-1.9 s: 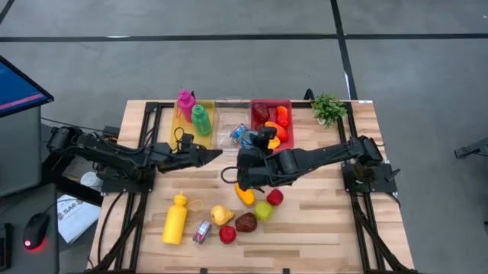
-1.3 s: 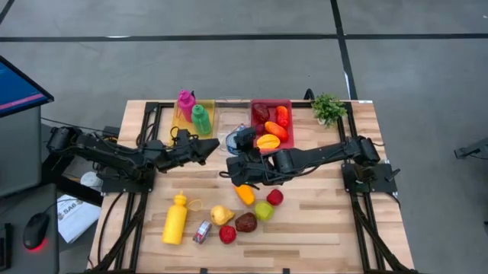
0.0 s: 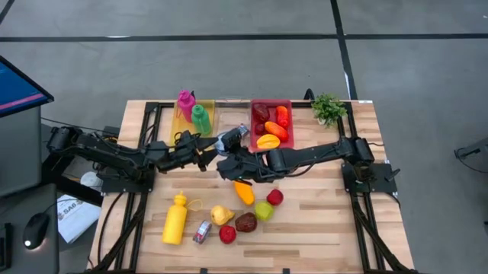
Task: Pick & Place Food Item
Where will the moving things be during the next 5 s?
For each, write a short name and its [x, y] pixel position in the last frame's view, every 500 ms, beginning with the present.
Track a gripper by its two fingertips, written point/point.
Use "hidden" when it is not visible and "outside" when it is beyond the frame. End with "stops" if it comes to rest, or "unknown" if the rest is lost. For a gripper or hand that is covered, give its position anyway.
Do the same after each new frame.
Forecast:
blue tin can: [224, 144] [223, 145] [223, 144] [224, 142] [224, 143] [225, 138] [225, 135] [232, 135] [233, 136] [230, 137] [228, 137]
robot's left gripper: [222, 148]/[219, 139] [222, 149]/[219, 142] [222, 148]/[220, 142] [222, 148]/[220, 143] [222, 147]/[220, 143] [221, 142]/[219, 138] [221, 139]/[220, 136] [226, 138]/[227, 135] [228, 139]/[229, 136] [226, 133]/[229, 132] [221, 137]/[226, 138]
robot's right gripper: [225, 144]/[223, 139] [223, 144]/[222, 139] [223, 144]/[222, 139] [224, 147]/[220, 135] [225, 150]/[222, 138] [223, 162]/[219, 151] [232, 147]/[233, 136] [249, 127]/[256, 117] [276, 117]/[278, 115] [282, 123]/[283, 121] [281, 121]/[281, 121]

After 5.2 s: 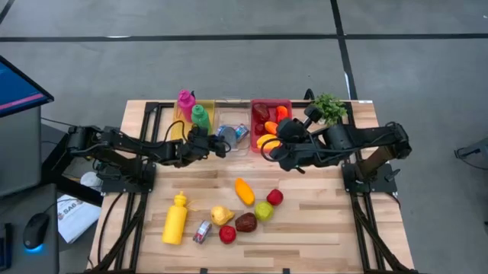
robot's left gripper: [219, 135]/[224, 137] [215, 134]/[221, 137] [215, 134]/[224, 140] [227, 134]/[232, 138] [215, 132]/[216, 133] [210, 130]/[210, 130] [210, 129]/[210, 129] [209, 131]/[209, 131] [200, 123]/[200, 123] [190, 130]/[190, 130] [184, 132]/[184, 132]
robot's right gripper: [281, 120]/[281, 120] [281, 120]/[281, 120] [281, 120]/[281, 120] [282, 123]/[282, 123] [284, 118]/[285, 118] [279, 115]/[280, 115] [252, 119]/[252, 119] [243, 113]/[243, 113] [242, 110]/[242, 110] [236, 111]/[236, 111] [234, 115]/[234, 115]

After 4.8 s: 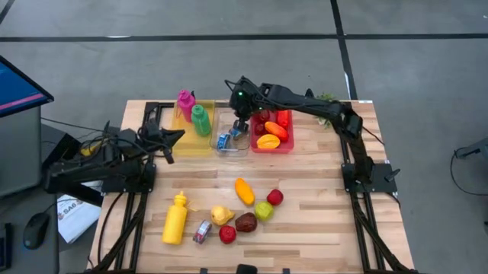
robot's right gripper: [235, 114]/[235, 114] [234, 115]/[234, 115] [241, 129]/[241, 129] [238, 127]/[238, 127] [238, 131]/[238, 131] [243, 136]/[243, 136] [236, 134]/[236, 134] [228, 138]/[228, 138] [230, 137]/[230, 137] [222, 140]/[222, 140] [232, 138]/[232, 138]

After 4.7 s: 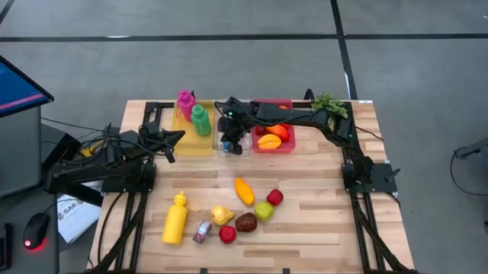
robot's right gripper: [221, 140]/[221, 140] [232, 137]/[232, 137] [232, 139]/[232, 139] [226, 139]/[226, 139] [226, 143]/[226, 143] [219, 130]/[219, 130] [223, 141]/[223, 141] [228, 143]/[228, 143] [225, 140]/[225, 140] [218, 147]/[218, 147] [230, 140]/[230, 140]

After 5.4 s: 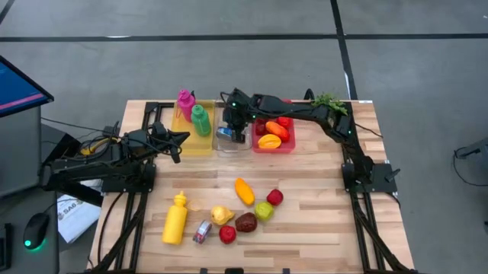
blue tin can: [225, 134] [225, 138] [227, 142] [231, 145] stops
robot's right gripper: [227, 128]/[227, 128] [226, 127]/[226, 127] [224, 138]/[224, 138] [226, 132]/[226, 132] [215, 116]/[215, 116] [215, 109]/[215, 109] [218, 111]/[218, 111] [233, 124]/[233, 124] [231, 147]/[231, 147] [231, 164]/[231, 164] [231, 174]/[231, 174]

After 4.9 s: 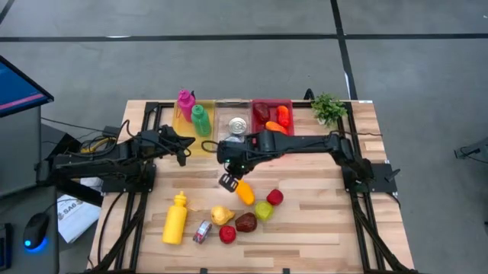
orange mango: [244, 191] [244, 191] [244, 191] [244, 191] [244, 191] [244, 191] [244, 191] [243, 192] [244, 193] [242, 169] [251, 139]
robot's right gripper: [231, 172]/[231, 172] [230, 180]/[233, 177] [222, 184]/[235, 173] [224, 178]/[237, 166] [237, 180]/[251, 170] [235, 190]/[248, 180] [237, 195]/[250, 186] [236, 195]/[247, 188] [238, 197]/[246, 191] [236, 178]/[244, 172] [245, 137]/[253, 131]

